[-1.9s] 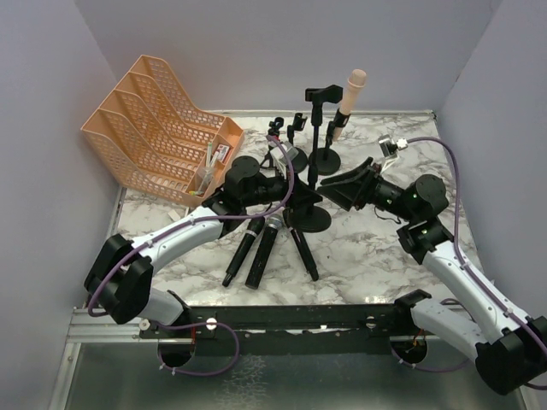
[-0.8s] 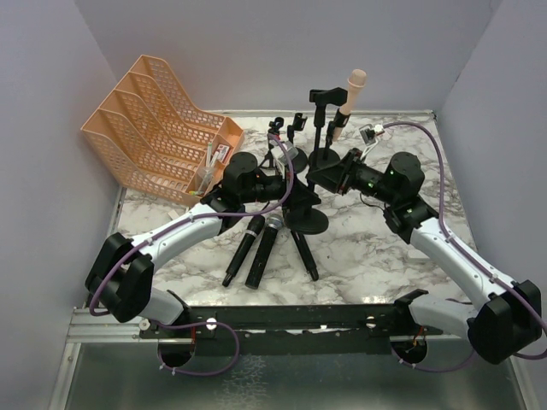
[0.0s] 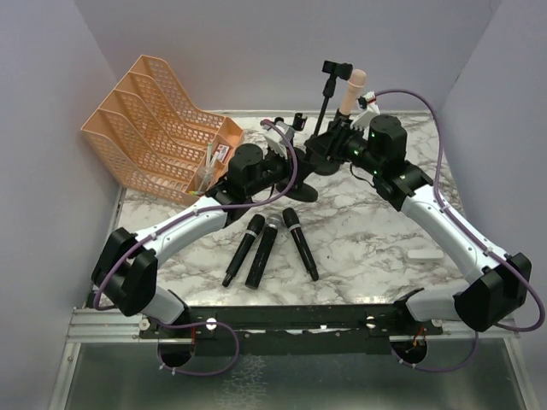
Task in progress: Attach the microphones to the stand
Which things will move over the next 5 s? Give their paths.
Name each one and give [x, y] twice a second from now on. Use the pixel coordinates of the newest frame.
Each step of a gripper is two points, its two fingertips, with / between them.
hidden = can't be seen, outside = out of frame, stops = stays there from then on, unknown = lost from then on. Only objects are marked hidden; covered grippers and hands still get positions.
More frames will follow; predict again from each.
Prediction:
black round-base microphone stand with clamp: [316, 139] [328, 158] [330, 157] [329, 146] [326, 126] [324, 145] [316, 162] [310, 149] [309, 149] [314, 159] [311, 149]
robot's left gripper: [314, 164]/[316, 165] [324, 187]/[325, 189] [328, 198]/[328, 200] [326, 170]/[327, 172] [319, 152]/[321, 153] [307, 163]/[316, 173] [317, 194]/[317, 198] [313, 179]/[314, 181] [313, 178]/[314, 180] [316, 194]/[317, 196] [316, 180]/[317, 183]
robot's right gripper: [309, 141]/[315, 142] [321, 163]/[330, 157] [320, 171]/[320, 169] [316, 149]/[319, 146] [311, 129]/[316, 128] [307, 149]/[312, 146] [299, 168]/[302, 164] [296, 155]/[299, 152] [304, 155]/[314, 145] [305, 169]/[309, 161] [302, 156]/[303, 155]

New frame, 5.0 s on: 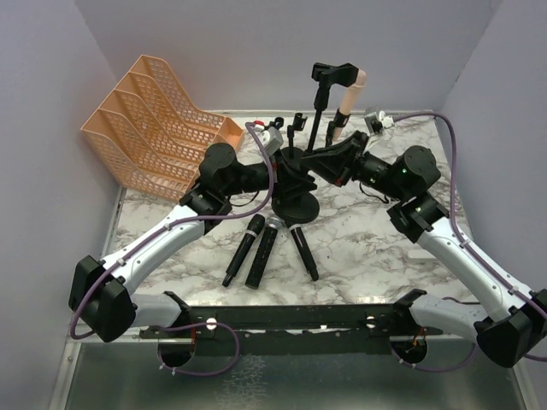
black round-base microphone stand with clamp: [311, 149] [315, 137] [317, 147] [317, 150] [317, 158] [317, 164] [319, 168] [320, 172] stops
robot's left gripper: [316, 181]/[317, 183] [312, 163]/[314, 165] [314, 174]/[315, 176] [313, 180]/[314, 182] [284, 173]/[302, 185] [268, 180]/[289, 188] [265, 182]/[287, 188] [264, 182]/[286, 189] [258, 207]/[279, 211] [256, 244]/[274, 247] [260, 254]/[269, 256]
robot's right gripper: [302, 157]/[303, 155] [308, 140]/[312, 140] [320, 131]/[336, 133] [319, 122]/[320, 122] [318, 131]/[318, 131] [315, 138]/[315, 138] [317, 147]/[317, 147] [315, 159]/[333, 156] [325, 187]/[342, 186] [326, 211]/[341, 214] [326, 213]/[341, 218]

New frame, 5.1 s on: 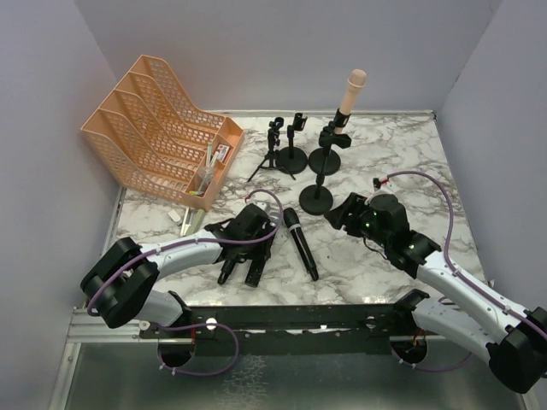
black microphone with silver mesh head: [263, 249] [281, 224] [303, 213] [311, 198] [377, 145] [383, 154] [363, 167] [358, 167] [358, 167] [361, 166] [368, 164]
robot's left gripper: [260, 254]/[269, 255] [280, 230]/[288, 232] [302, 220]/[308, 224] [300, 211]/[311, 221] [301, 154]/[321, 175] [318, 106]/[328, 132] [329, 117]/[330, 138] [330, 138]/[329, 149] [331, 139]/[332, 148] [332, 124]/[336, 143] [335, 130]/[335, 150]
robot's right gripper: [326, 213]/[340, 218] [307, 215]/[319, 217] [300, 199]/[306, 201] [307, 182]/[311, 183] [372, 131]/[384, 133] [380, 140]/[392, 143] [359, 153]/[370, 155] [353, 153]/[365, 155] [353, 153]/[364, 155] [357, 152]/[368, 154] [365, 151]/[376, 154]

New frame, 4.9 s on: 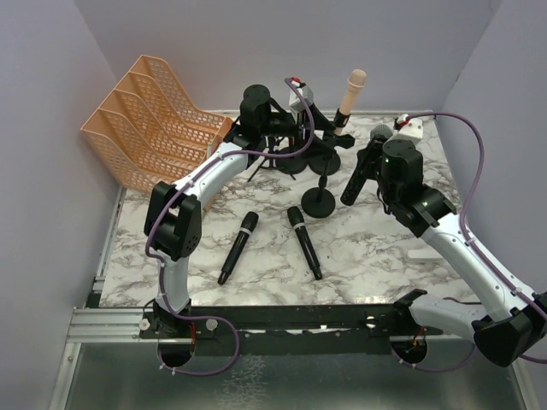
black microphone with silver mesh head: [367, 165] [374, 163] [377, 149] [377, 142] [369, 133] [357, 130] [352, 132] [346, 135] stops
robot's left gripper: [335, 129]/[335, 150] [335, 135]/[335, 145] [335, 134]/[335, 146] [335, 134]/[335, 145] [334, 137]/[334, 141] [333, 135]/[333, 140] [332, 135]/[332, 139] [333, 131]/[335, 147] [328, 128]/[331, 150] [305, 118]/[317, 143] [262, 122]/[286, 136]
robot's right gripper: [363, 152]/[374, 154] [371, 151]/[382, 154] [375, 130]/[388, 133] [374, 130]/[386, 133] [370, 119]/[382, 122] [347, 119]/[358, 119] [343, 121]/[354, 120] [335, 124]/[347, 122] [335, 126]/[358, 124] [339, 154]/[361, 150] [315, 191]/[331, 185]

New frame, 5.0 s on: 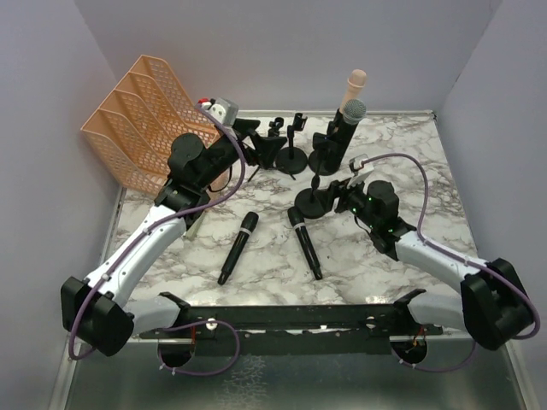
black round-base microphone stand with clamp: [316, 178] [316, 177] [320, 176] [334, 170] [350, 161] [370, 150] [367, 147] stops
black microphone with silver mesh head: [343, 137] [342, 135] [349, 133] [360, 129] [375, 123] [402, 114] [402, 108] stops
robot's left gripper: [262, 122]/[286, 136] [255, 147]/[278, 159] [263, 167]/[281, 179] [265, 170]/[281, 180] [265, 171]/[281, 181] [266, 172]/[282, 182] [266, 173]/[283, 183] [267, 170]/[285, 181] [263, 140]/[286, 144] [267, 123]/[289, 124] [269, 133]/[283, 135]
robot's right gripper: [315, 191]/[331, 184] [310, 184]/[319, 179] [312, 179]/[317, 177] [332, 171]/[338, 170] [348, 161]/[354, 160] [367, 150]/[372, 151] [361, 149]/[367, 149] [357, 145]/[376, 146] [359, 165]/[378, 166] [354, 179]/[370, 181] [351, 187]/[366, 189]

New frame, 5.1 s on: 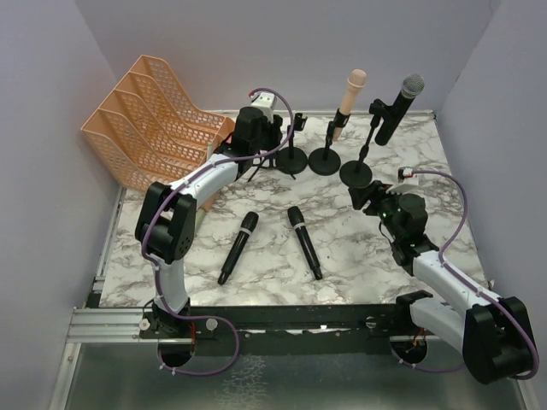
slim black microphone with white band: [304, 242] [304, 242] [309, 247] [314, 247] [318, 247] [321, 246] [323, 246] [326, 245] stops
small black tripod microphone stand: [272, 152] [271, 163] [297, 176] [314, 185] [324, 190] [325, 190] [326, 194] [327, 195] [322, 192] [318, 185] [314, 186]
robot's left gripper: [270, 133]/[280, 135] [274, 143]/[282, 147] [295, 152]/[301, 157] [315, 161]/[321, 166] [322, 164]/[328, 168] [323, 166]/[328, 170] [323, 169]/[328, 172] [323, 168]/[329, 170] [310, 156]/[324, 164] [300, 172]/[312, 185] [319, 172]/[323, 178]
robot's right gripper: [351, 187]/[365, 189] [343, 184]/[356, 185] [321, 169]/[331, 171] [321, 173]/[328, 176] [321, 178]/[330, 179] [322, 177]/[325, 176] [322, 182]/[325, 179] [323, 179]/[326, 177] [324, 180]/[327, 177] [321, 168]/[324, 166] [317, 170]/[319, 168]

